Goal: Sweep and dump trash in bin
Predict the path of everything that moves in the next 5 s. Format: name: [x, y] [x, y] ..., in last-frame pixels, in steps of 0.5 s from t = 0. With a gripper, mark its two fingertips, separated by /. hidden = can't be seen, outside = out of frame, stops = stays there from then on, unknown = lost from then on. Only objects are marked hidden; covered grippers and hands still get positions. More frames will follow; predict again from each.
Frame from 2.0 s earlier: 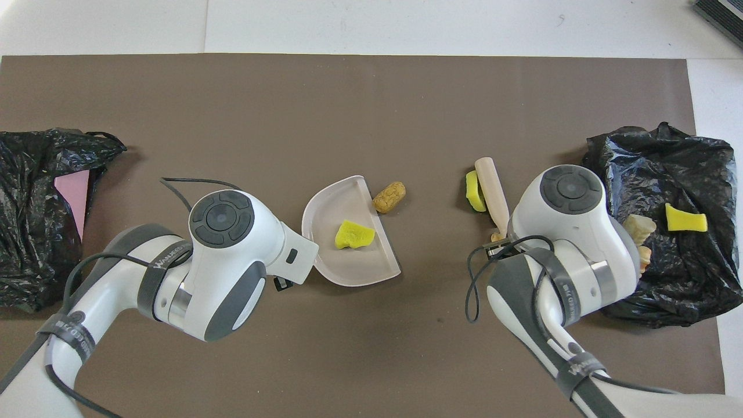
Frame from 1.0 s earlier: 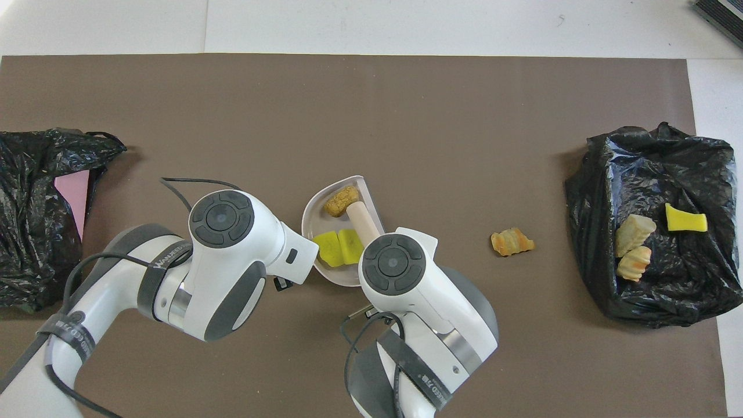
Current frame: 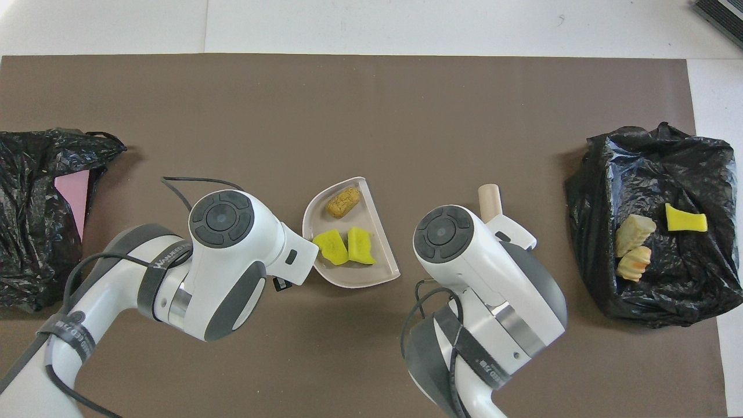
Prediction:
beige dustpan: [332, 233] [336, 235] [341, 240] [344, 243] [343, 243] [342, 244] [342, 244] [342, 244] [320, 235] [293, 224] [258, 210]
beige hand brush: [499, 253] [536, 264] [530, 267] [479, 266] [433, 274] [396, 285] [378, 288] [385, 285] [388, 288] [390, 310] [388, 355]
yellow sponge piece: [331, 246] [336, 246] [341, 250] [344, 253] [343, 254] [339, 250] [337, 247] [337, 247] [315, 239] [289, 228] [257, 213]
yellow sponge piece: [360, 245] [366, 248] [372, 254] [375, 257] [374, 257] [363, 260] [356, 267] [358, 269] [337, 260] [310, 250] [276, 236]
brown oval nugget: [344, 202] [352, 203] [359, 207] [362, 210] [362, 211] [360, 211] [360, 211] [360, 210] [338, 201] [313, 191] [282, 175]
golden pastry piece: hidden [511, 242] [495, 242] [454, 254] [422, 269] [404, 275] [395, 276] [389, 279] [368, 268] [342, 258] [307, 245]
robot's left gripper: [285, 264]/[280, 250] [288, 259]/[284, 244] [297, 264]/[293, 249] [298, 266]/[295, 252] [297, 266]/[294, 252] [296, 267]/[293, 253] [297, 268]/[293, 253] [296, 267]/[293, 253] [272, 256]/[269, 242] [244, 246]/[241, 232] [210, 231]/[208, 217]
robot's right gripper: [507, 299]/[493, 299] [550, 296]/[537, 294] [540, 309]/[527, 308] [488, 301]/[477, 302] [445, 310]/[433, 312] [408, 328]/[396, 331] [387, 327]/[373, 329] [396, 326]/[382, 328] [398, 329]/[384, 330] [406, 346]/[392, 348] [397, 413]/[383, 414]

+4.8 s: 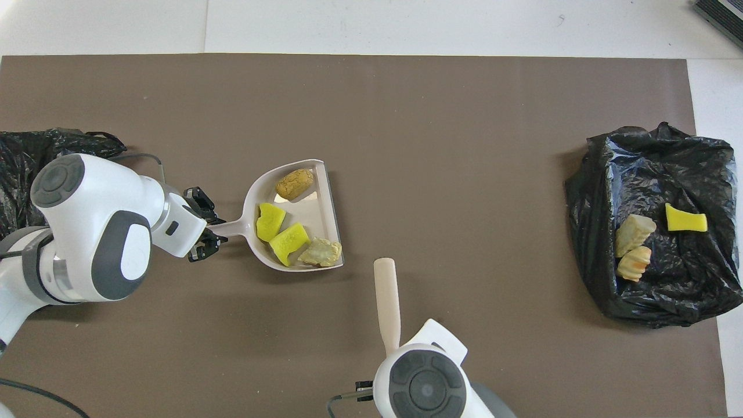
beige dustpan: [272, 217] [237, 199] [171, 191] [92, 198] [32, 216] [11, 225] hidden hidden hidden hidden [16, 190]
beige hand brush: [392, 340] [382, 377] [382, 381] [376, 376] [375, 368] [373, 354] stops
yellow sponge piece: [269, 221] [238, 202] [168, 197] [82, 207] [21, 222] hidden hidden hidden hidden hidden hidden
yellow sponge piece: [289, 243] [256, 225] [186, 219] [101, 227] [27, 244] hidden hidden hidden hidden hidden hidden
brown oval nugget: [295, 183] [261, 163] [191, 154] [107, 161] [32, 180] hidden [1, 195] [2, 209] [2, 221] [2, 221] hidden
golden pastry piece: [320, 252] [286, 235] [219, 225] [137, 234] [63, 253] [18, 263] [5, 264] stops
robot's left gripper: [222, 237]/[220, 223] [188, 221]/[186, 206] [114, 220]/[112, 205] [16, 232]/[14, 216] outside outside outside outside outside outside outside
robot's right gripper: [404, 384]/[390, 385] outside outside outside outside [384, 396]/[360, 394] [397, 382]/[359, 379] [441, 293]/[396, 282] [520, 212]/[470, 201] [625, 197]/[561, 192] [648, 191]/[580, 190]

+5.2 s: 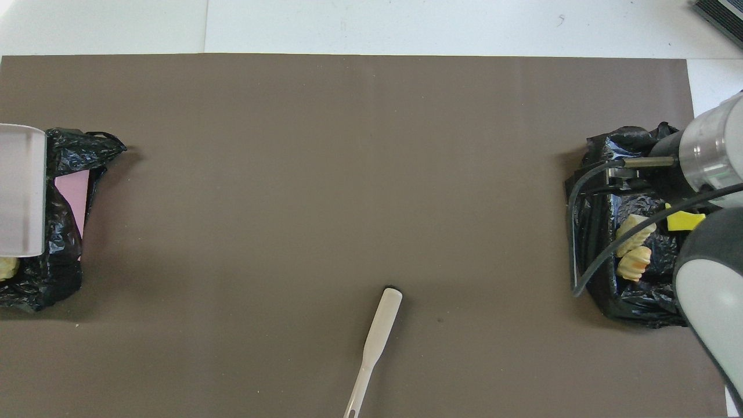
beige dustpan: [16, 190] [60, 197] [146, 201] [243, 207] [311, 200] [359, 199] [375, 200] stops
robot's left gripper: outside outside [92, 245]/[82, 231] [208, 254]/[193, 245] [295, 242]/[280, 237] [346, 237]/[331, 233] [370, 239]/[355, 236] [340, 207]/[296, 207] [246, 173]/[203, 178] [174, 173]/[126, 170] [130, 182]/[76, 180]
robot's right gripper: [650, 190]/[582, 189] [680, 196]/[607, 193] [699, 214]/[623, 210] [711, 216]/[636, 212] [718, 211]/[646, 211] stops

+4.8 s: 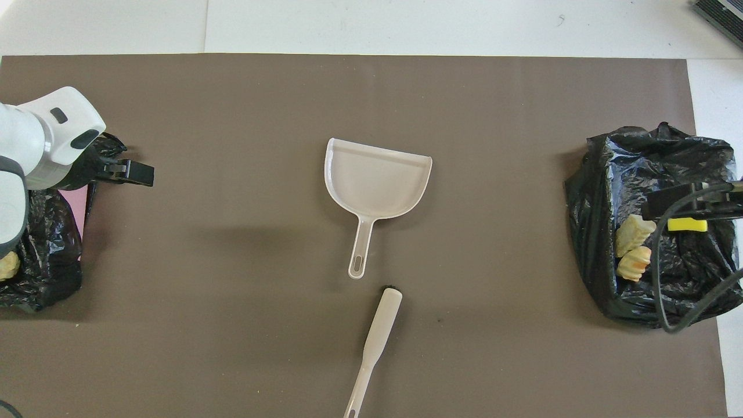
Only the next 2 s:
robot's left gripper: [147, 179]/[95, 175] [109, 183]/[52, 182] [93, 201]/[31, 200] [92, 201]/[30, 200] [85, 194]/[21, 193]

